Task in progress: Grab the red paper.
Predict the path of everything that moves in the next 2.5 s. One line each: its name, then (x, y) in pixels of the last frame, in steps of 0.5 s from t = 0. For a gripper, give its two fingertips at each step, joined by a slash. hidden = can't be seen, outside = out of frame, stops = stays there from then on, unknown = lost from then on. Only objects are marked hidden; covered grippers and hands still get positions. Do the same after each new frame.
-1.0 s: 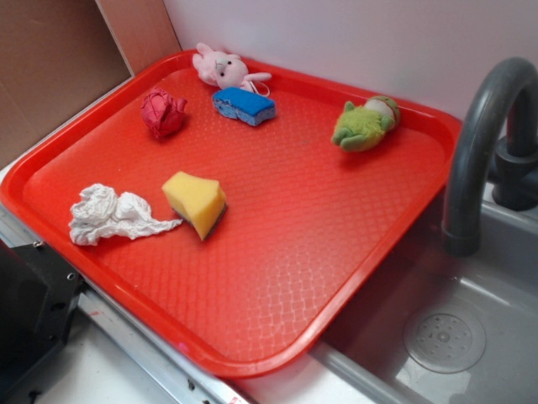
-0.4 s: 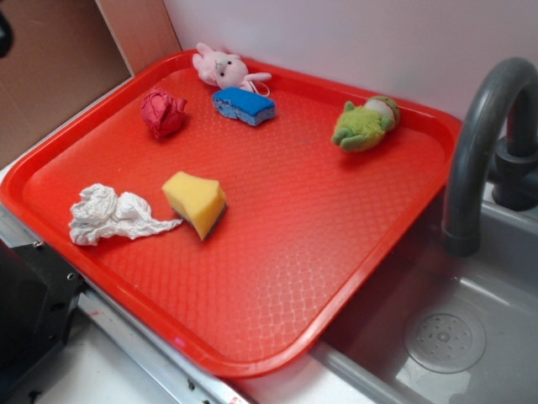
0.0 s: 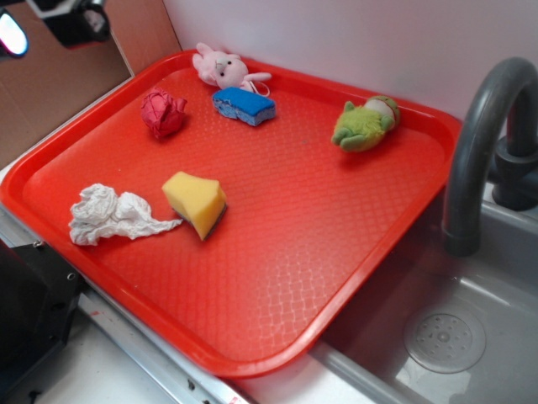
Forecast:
crumpled red paper: (163, 113) (163, 113) (163, 113) (161, 113) (161, 111) (147, 112)
black robot gripper: (19, 56)/(65, 46) (90, 86)/(139, 64) (128, 112)/(172, 88) (137, 127)/(178, 104) (148, 133)/(185, 115) (135, 136)/(171, 123)

